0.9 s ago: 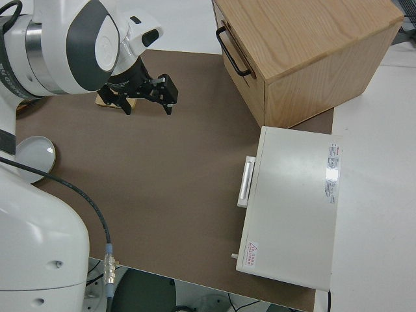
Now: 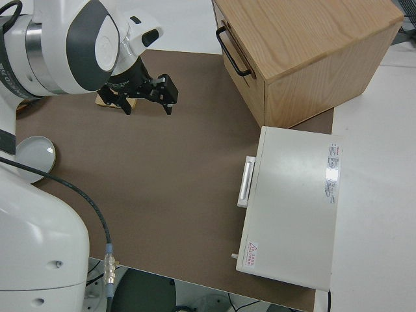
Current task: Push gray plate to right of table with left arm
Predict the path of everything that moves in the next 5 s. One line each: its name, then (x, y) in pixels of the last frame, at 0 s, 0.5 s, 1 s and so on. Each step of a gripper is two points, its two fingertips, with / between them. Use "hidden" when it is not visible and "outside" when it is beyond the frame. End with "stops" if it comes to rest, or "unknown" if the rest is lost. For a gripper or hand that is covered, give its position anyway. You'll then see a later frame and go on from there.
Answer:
gray plate: (33, 160) (33, 160) (33, 160) (33, 160) (33, 160) (33, 160) (33, 160) (39, 161) (46, 163) (71, 168) (107, 175)
left gripper: outside outside outside outside (5, 168)/(13, 155) (8, 167)/(15, 156) (12, 167)/(17, 158) (18, 166)/(23, 158) (26, 165)/(30, 158) (50, 169)/(54, 162) (85, 177)/(88, 168)

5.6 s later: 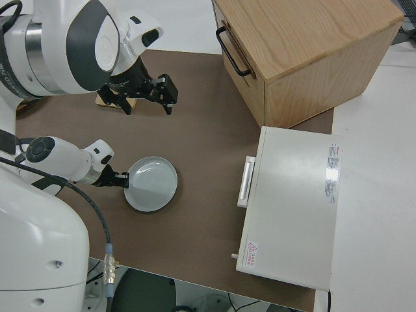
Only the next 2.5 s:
left gripper: (127, 187)/(129, 175) (114, 180)/(124, 172) (100, 172)/(119, 168) (90, 167)/(116, 165) outside outside

